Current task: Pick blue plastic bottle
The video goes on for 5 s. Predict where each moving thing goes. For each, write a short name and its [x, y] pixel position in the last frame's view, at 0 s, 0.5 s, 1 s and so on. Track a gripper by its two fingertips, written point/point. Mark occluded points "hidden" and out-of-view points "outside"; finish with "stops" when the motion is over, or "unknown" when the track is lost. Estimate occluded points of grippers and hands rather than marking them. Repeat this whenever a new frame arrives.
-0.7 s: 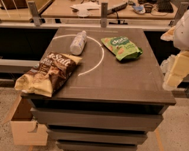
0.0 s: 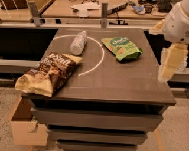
robot gripper: [150, 32]/[162, 81] [135, 25]/[153, 70] [121, 17]/[144, 59] [108, 11]/[136, 49] [99, 7]/[130, 42] [92, 8]/[121, 43] [87, 10]/[112, 43] [84, 11]/[107, 44] [83, 11]/[106, 42] [78, 14]/[106, 41] [73, 19]/[102, 42]

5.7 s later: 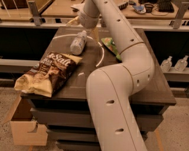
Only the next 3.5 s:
clear plastic bottle with blue label: [79, 43] [79, 43] [77, 43] [90, 31] [103, 22] [100, 20] [96, 22] [93, 28]
robot gripper: [66, 25]/[97, 43] [69, 36]/[88, 47] [72, 41]/[83, 48] [85, 28]/[95, 38] [99, 18]/[107, 31] [94, 15]/[104, 29] [91, 16]/[101, 31] [88, 21]/[99, 37]

